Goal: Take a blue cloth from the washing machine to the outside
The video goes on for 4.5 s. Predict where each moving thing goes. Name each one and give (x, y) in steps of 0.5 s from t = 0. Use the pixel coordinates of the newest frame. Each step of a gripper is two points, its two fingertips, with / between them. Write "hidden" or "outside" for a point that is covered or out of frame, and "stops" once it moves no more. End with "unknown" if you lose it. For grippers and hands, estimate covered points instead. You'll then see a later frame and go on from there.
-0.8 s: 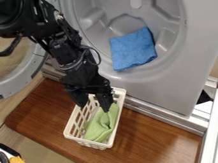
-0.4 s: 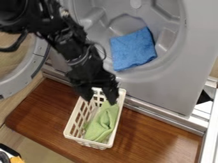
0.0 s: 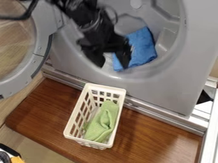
blue cloth: (133, 49) (132, 48) (132, 47) (131, 46) (130, 45) (131, 50) (141, 78) (152, 106) (159, 128) (159, 140)
black robot gripper: (101, 67)/(125, 68) (107, 63)/(130, 66) (114, 59)/(135, 63) (118, 57)/(135, 61) (120, 56)/(131, 58) (124, 60)/(130, 61) (137, 87)/(143, 88) (149, 114)/(155, 115) (158, 136)/(165, 137) (163, 153)/(170, 154)

